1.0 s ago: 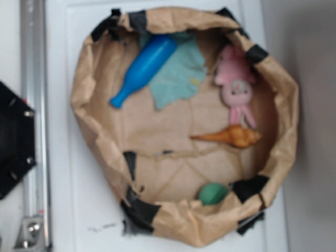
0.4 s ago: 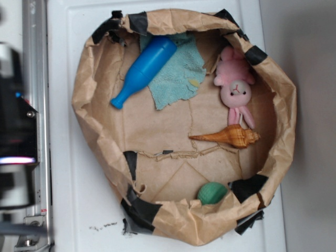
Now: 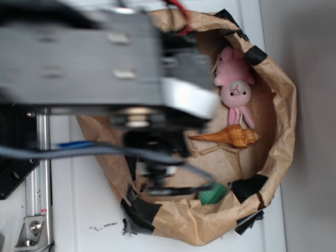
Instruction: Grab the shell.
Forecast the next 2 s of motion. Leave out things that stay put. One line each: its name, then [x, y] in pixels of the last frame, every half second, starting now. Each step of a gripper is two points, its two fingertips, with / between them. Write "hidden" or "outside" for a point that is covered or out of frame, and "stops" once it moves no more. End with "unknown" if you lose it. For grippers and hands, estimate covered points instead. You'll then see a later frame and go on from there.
green ball: [213, 196] [213, 196] [214, 196] [217, 193] [219, 191]
black robot gripper: [153, 138]/[164, 84] [221, 138]/[231, 84] [223, 147]/[234, 94] [229, 147]/[239, 97] [234, 147]/[244, 99]

